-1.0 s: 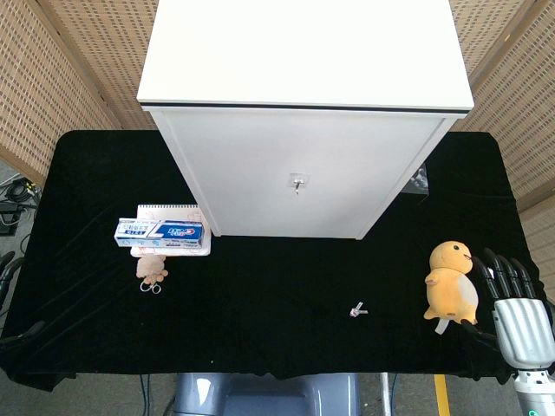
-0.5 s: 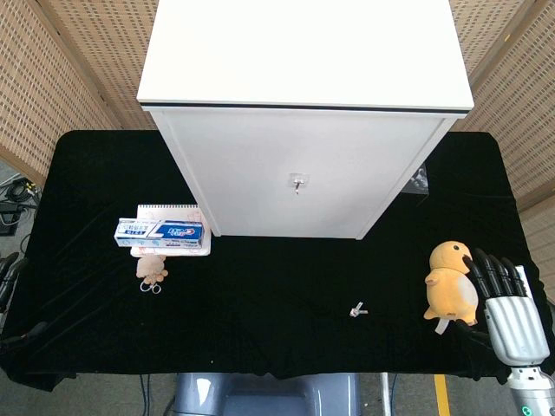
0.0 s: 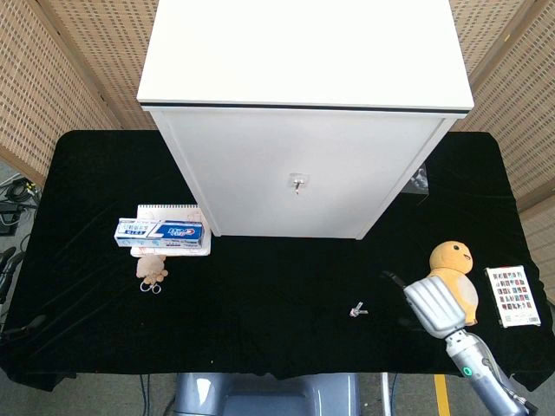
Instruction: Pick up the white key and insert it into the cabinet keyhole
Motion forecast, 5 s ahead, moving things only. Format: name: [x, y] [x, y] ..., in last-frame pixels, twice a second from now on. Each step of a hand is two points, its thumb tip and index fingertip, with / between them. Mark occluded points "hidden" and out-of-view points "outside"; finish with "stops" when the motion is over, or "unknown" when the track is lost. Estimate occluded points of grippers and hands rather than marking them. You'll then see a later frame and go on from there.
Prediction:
right robot hand: [400, 322]/[382, 275] [354, 322]/[343, 299] [353, 321]/[344, 308] [354, 320]/[348, 312] [355, 319]/[350, 312] [354, 318]/[350, 312] [351, 315]/[347, 309] [341, 304]/[333, 298] [327, 274]/[318, 268] [305, 247]/[296, 240] [285, 223]/[275, 218]

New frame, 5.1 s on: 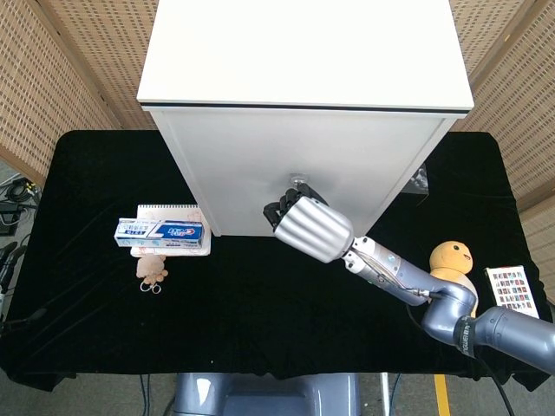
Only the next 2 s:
right robot hand: [281, 218]/[271, 213] [284, 210]/[275, 205] [295, 205]/[286, 200] [299, 204]/[291, 198] [302, 202]/[293, 196]

